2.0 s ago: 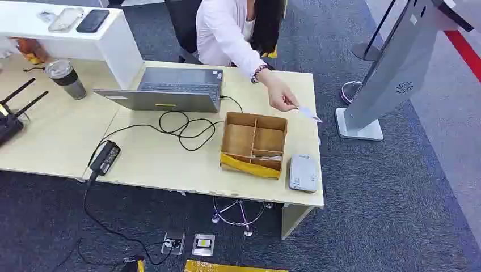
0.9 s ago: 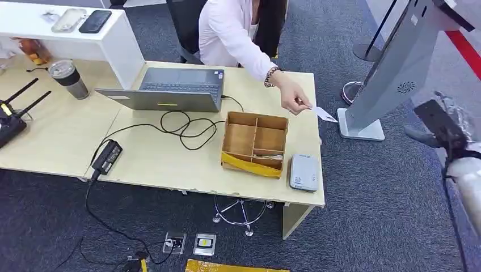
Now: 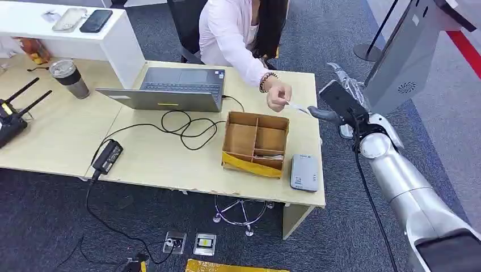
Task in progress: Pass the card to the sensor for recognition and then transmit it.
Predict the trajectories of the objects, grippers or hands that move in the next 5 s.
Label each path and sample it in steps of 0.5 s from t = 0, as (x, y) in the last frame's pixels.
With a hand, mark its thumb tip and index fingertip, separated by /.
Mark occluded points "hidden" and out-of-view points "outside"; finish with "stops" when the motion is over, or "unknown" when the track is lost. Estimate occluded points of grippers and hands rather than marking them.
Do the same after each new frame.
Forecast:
white ID card: (298, 107) (304, 104) (306, 102) (314, 97) (325, 90) (327, 105) (325, 120) (323, 135) (320, 150) (313, 165) (307, 177)
robot hand: (309, 109)/(328, 64) (307, 110)/(326, 64) (311, 105)/(322, 69) (316, 100)/(320, 79) (322, 95)/(317, 92) (323, 110)/(318, 106) (322, 125)/(317, 120) (320, 140)/(315, 134) (317, 155)/(313, 148) (315, 167)/(311, 162) (313, 177)/(309, 172)
human hand on the left: (289, 100)/(286, 103) (296, 97)/(295, 101) (297, 96)/(296, 100) (298, 94)/(298, 98) (298, 91)/(300, 96) (248, 36)/(249, 42) (230, 22)/(231, 29) (221, 17)/(221, 26) (214, 14)/(213, 24) (211, 16)/(212, 25) (209, 18)/(210, 25)
human hand on the right: outside outside outside outside outside (269, 28)/(245, 35) (257, 25)/(237, 32) (241, 21)/(228, 29) (228, 18)/(220, 26) (226, 17)/(217, 25) (224, 16)/(216, 24)

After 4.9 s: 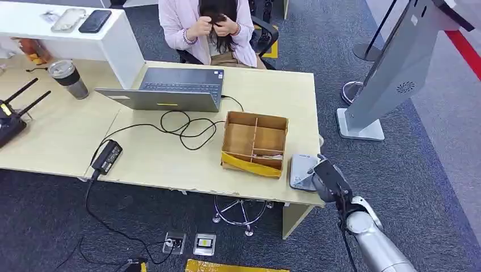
white ID card: (307, 177) (307, 177) hidden hidden hidden (289, 105) (279, 98) (269, 92) (255, 91) stops
robot hand: (313, 177)/(309, 172) (313, 178)/(310, 173) (317, 145)/(313, 140) (318, 111)/(314, 106) (307, 107)/(304, 101) (297, 103)/(295, 96) (291, 104)/(297, 85) (285, 106)/(299, 74) (300, 116)/(318, 76) (311, 132)/(330, 88) (306, 147)/(326, 102)
human hand on the left: (210, 18)/(211, 26) (206, 16)/(206, 25) (207, 15)/(206, 24) (215, 22)/(212, 30) (247, 59)/(242, 64) (279, 97)/(271, 99) (270, 94)/(265, 99) (262, 90)/(260, 99) (247, 50)/(249, 59) (220, 22)/(226, 31) (215, 16)/(219, 25)
human hand on the right: (224, 16)/(215, 25) (226, 18)/(222, 23) (228, 15)/(224, 19) (229, 12)/(225, 16) outside outside outside (242, 60)/(243, 66) (243, 38)/(243, 45) (237, 8)/(227, 11) (236, 7)/(224, 11)

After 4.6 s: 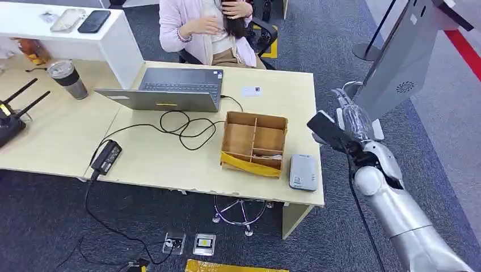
robot hand: (313, 135)/(332, 91) (305, 151)/(324, 105) (296, 166)/(316, 120) (283, 176)/(300, 129) (260, 178)/(273, 131) (245, 179)/(254, 132) (242, 178)/(248, 134) (243, 177)/(247, 134) (250, 174)/(252, 133) (256, 173)/(259, 131) (259, 173)/(262, 133)
human hand on the left: (214, 17)/(221, 27) (215, 15)/(218, 25) (215, 13)/(216, 23) (216, 12)/(215, 22) (217, 14)/(216, 23) (218, 14)/(217, 24) (217, 14)/(216, 23) stops
human hand on the right: (235, 1)/(222, 4) (236, 9)/(225, 13) (238, 16)/(227, 22) (236, 19)/(228, 25) (232, 15)/(226, 20) (230, 14)/(225, 18) (232, 15)/(226, 22) (232, 14)/(230, 19) (230, 11)/(226, 11) (227, 13)/(221, 15) (226, 12)/(221, 14)

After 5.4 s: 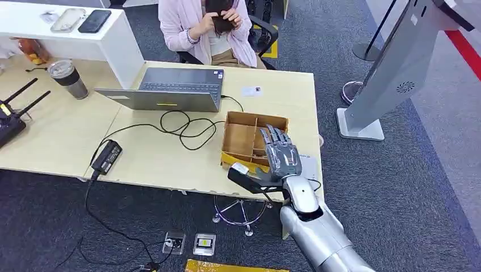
robot hand: (258, 169)/(261, 129) (258, 167)/(260, 128) (248, 174)/(252, 135) (242, 177)/(243, 136) (242, 173)/(241, 145) (252, 171)/(252, 132) (265, 162)/(262, 123) (269, 158)/(268, 141) (270, 155)/(269, 142) (270, 162)/(271, 128) (271, 166)/(273, 125)
human hand on the left: (216, 14)/(213, 22) (217, 16)/(215, 23) (220, 17)/(218, 26) (234, 27)/(229, 33) (236, 10)/(233, 21) (225, 10)/(226, 20) (229, 11)/(228, 20) (234, 11)/(233, 20) (233, 12)/(232, 20) (222, 13)/(222, 20) (224, 16)/(226, 21)
human hand on the right: (227, 11)/(222, 14) (229, 13)/(225, 17) (268, 31)/(274, 34) (256, 27)/(263, 29) (239, 10)/(235, 8) (233, 8)/(224, 6) (236, 7)/(232, 3) (235, 8)/(229, 5) (234, 9)/(227, 8) (233, 11)/(226, 11) (236, 17)/(236, 12)

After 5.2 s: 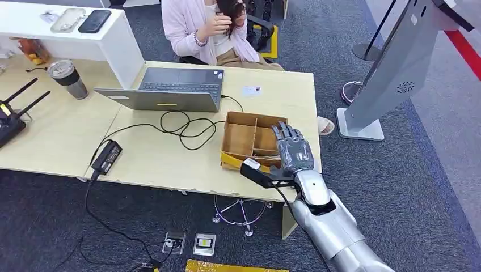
yellow printed card: (267, 157) (267, 157) (267, 157) (266, 156) (267, 157) (273, 149) (288, 121) (290, 103) (290, 96) (276, 95) (258, 94)
robot hand: (271, 168)/(273, 126) (269, 169)/(271, 128) (264, 172)/(265, 133) (268, 161)/(267, 152) (271, 162)/(270, 152) (279, 152)/(278, 142) (294, 119)/(292, 109) (296, 102)/(294, 93) (294, 95)/(294, 86) (312, 100)/(320, 82) (334, 106)/(352, 79)
human hand on the left: (228, 17)/(231, 22) (239, 20)/(243, 24) (235, 20)/(239, 25) (218, 21)/(222, 26) (226, 21)/(229, 26) (241, 21)/(244, 27) (253, 28)/(254, 35) (273, 73)/(262, 84) (286, 86)/(282, 105) (271, 86)/(271, 102) (250, 84)/(250, 95)
human hand on the right: (238, 20)/(243, 11) (246, 17)/(250, 10) (250, 9)/(254, 3) (251, 36)/(254, 44) (256, 38)/(264, 48) outside outside outside (280, 5)/(288, 2) (276, 13)/(285, 9) (272, 22)/(281, 17)

